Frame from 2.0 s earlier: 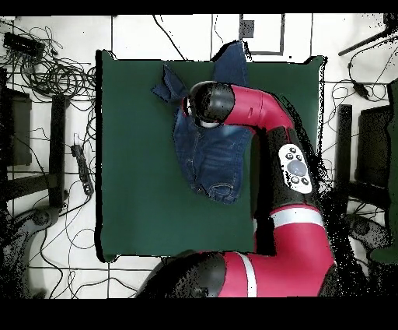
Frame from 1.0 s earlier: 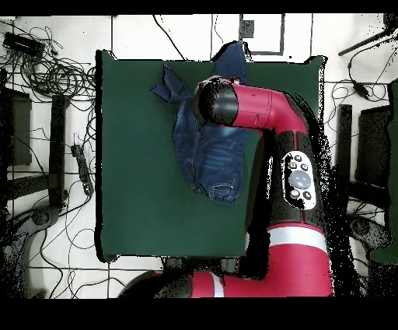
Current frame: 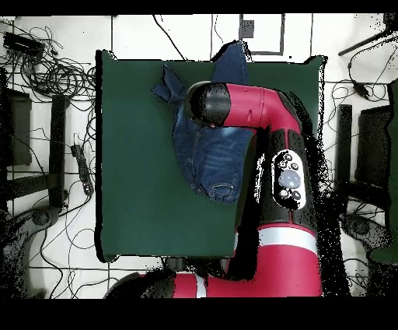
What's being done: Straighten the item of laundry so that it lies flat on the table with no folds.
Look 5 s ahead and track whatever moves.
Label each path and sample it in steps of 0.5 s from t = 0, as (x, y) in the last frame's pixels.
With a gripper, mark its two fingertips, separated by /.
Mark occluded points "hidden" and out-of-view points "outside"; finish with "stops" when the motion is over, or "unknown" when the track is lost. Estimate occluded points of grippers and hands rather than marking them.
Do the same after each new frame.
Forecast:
gripper: (212, 101)/(226, 99) (210, 112)/(223, 110) (208, 116)/(221, 115) (208, 119)/(221, 118) (209, 125)/(222, 125) (197, 126)/(210, 125) (183, 128)/(195, 127) (185, 129)/(198, 128) (187, 139)/(200, 137) (191, 152)/(204, 151) (192, 164)/(204, 162)

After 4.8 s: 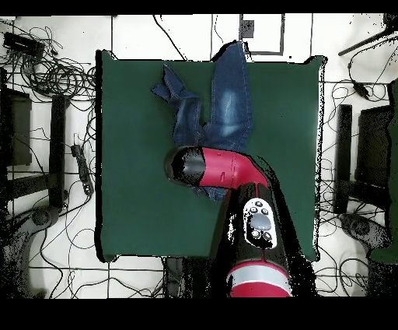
blue jeans: (213, 125) (213, 125) (213, 125) (213, 125) (213, 125) (213, 125) (213, 127) (213, 136) (213, 143) (213, 149) (213, 158)
gripper: (192, 161)/(204, 159) (194, 173)/(206, 171) (199, 184)/(210, 182) (204, 188)/(215, 185) (205, 187)/(214, 185) (210, 185)/(210, 185) (213, 191)/(213, 191) (222, 208)/(222, 208) (224, 218)/(224, 218) (223, 223)/(223, 223) (224, 237)/(224, 237)

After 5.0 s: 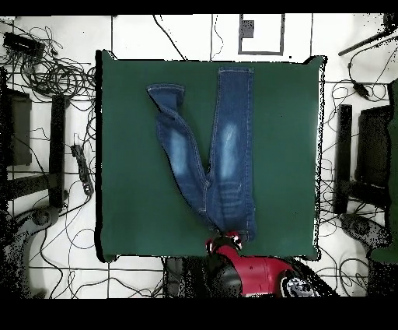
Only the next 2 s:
blue jeans: (213, 158) (213, 166) stops
gripper: (224, 235)/(224, 235) (216, 247)/(227, 244) (215, 248)/(226, 245) (219, 247)/(231, 245) (216, 242)/(228, 240)

